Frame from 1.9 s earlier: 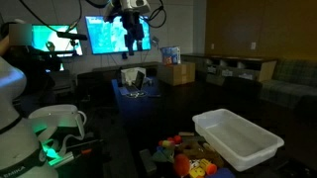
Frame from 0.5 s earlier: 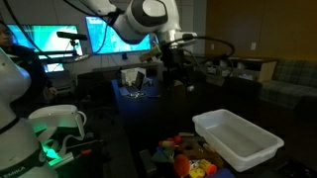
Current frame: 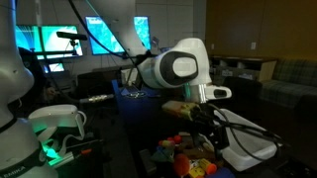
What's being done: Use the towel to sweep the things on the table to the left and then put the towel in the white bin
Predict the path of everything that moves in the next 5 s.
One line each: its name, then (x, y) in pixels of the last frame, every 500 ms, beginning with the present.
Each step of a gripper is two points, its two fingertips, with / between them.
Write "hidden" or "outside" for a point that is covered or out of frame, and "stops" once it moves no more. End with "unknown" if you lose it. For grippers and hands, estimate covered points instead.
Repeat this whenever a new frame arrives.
gray block: (148, 160) (148, 160) (148, 160) (148, 160) (148, 160) (148, 160) (148, 160) (148, 160) (147, 160) (143, 157) (135, 149)
gripper: (219, 158)/(198, 147) outside outside outside outside outside outside outside outside outside (144, 167)/(142, 165)

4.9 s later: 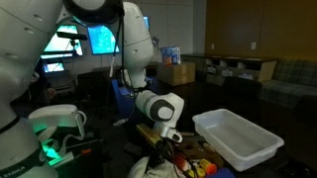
white towel: (155, 172) (144, 164) (149, 149) (157, 139) (166, 132) (199, 146) (235, 164) hidden hidden (218, 174) (209, 166)
brown plush toy: (197, 151) (197, 151) (197, 151) (197, 151) (197, 151) (197, 151) (197, 151) (197, 151) (197, 151) (193, 149) (183, 140)
round red plush toy: (180, 164) (176, 163) (175, 163) (175, 163) (175, 163) (175, 163) (175, 163) (175, 163) (175, 163) (176, 162) (170, 160)
gray block: (135, 149) hidden (141, 134) stops
orange round toy: (211, 169) (211, 169) (211, 169) (211, 169) (211, 169) hidden hidden (211, 169) hidden hidden (176, 173)
gripper: (147, 172)/(145, 170) (138, 153)/(137, 151) (154, 132)/(153, 130) (163, 127)/(162, 126) (173, 116)/(172, 114) (188, 117)/(186, 115) (229, 149)/(226, 146) outside outside outside (197, 161)/(196, 159)

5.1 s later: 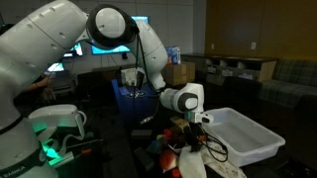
white towel: (207, 164) (192, 148) (182, 137) (181, 128) (184, 125) (193, 132) (205, 147) (201, 157) (176, 164) (156, 167) (153, 163)
brown plush toy: (180, 137) (173, 126) (170, 119) (169, 114) stops
gripper: (194, 156)/(192, 154) (182, 139)/(181, 138) (173, 125)/(172, 124) (175, 114)/(173, 114) (183, 106)/(182, 106) (190, 108)/(188, 107) (203, 126)/(201, 125) (200, 146)/(198, 144) (172, 158)/(170, 156) (151, 163)/(149, 161) (151, 153)/(149, 152)

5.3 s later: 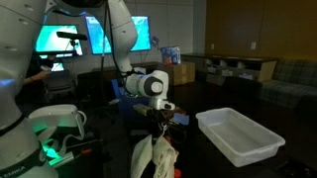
white towel: (154, 159) (151, 150) (149, 138) (153, 126) (159, 116) (169, 108) (181, 112) (188, 131) (190, 154) (187, 169) (174, 167)
round red plush toy: (168, 158) (168, 148) (167, 136) (168, 128) (170, 122) (171, 120) hidden hidden hidden hidden hidden
gray block: (141, 134) (140, 132) (138, 128) (138, 125) stops
gripper: (154, 144)/(153, 143) (155, 135)/(154, 134) (156, 125)/(154, 124) (159, 112)/(157, 111) (163, 100)/(161, 100) (170, 90)/(169, 89) (179, 92)/(177, 91) (186, 108)/(184, 106) (195, 147)/(194, 145) (175, 172)/(174, 171) (164, 162)/(162, 161)

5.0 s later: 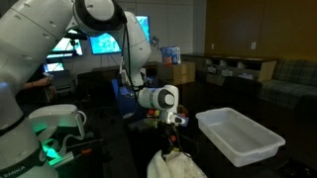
white towel: (174, 167) (178, 153) (172, 134) (168, 120) (171, 109) (176, 99) (184, 93) (199, 89) (225, 90) (242, 99) (238, 136)
yellow toy block: (176, 150) hidden hidden hidden hidden (173, 127) stops
gripper: (164, 162)/(162, 161) (169, 143)/(168, 143) (166, 122)/(164, 122) (166, 107)/(164, 107) (170, 95)/(169, 95) (175, 84)/(174, 84) (182, 76)/(181, 75) (198, 72)/(196, 72) (225, 72)/(223, 72) (240, 78)/(238, 78) (241, 84)/(234, 84)

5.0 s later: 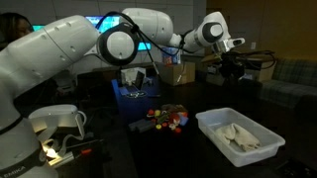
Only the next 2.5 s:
gripper: (241, 84)/(234, 84) (244, 83)/(227, 84) (236, 74)/(218, 76) (216, 71)/(200, 71) (202, 78)/(187, 75) (218, 103)/(201, 97)

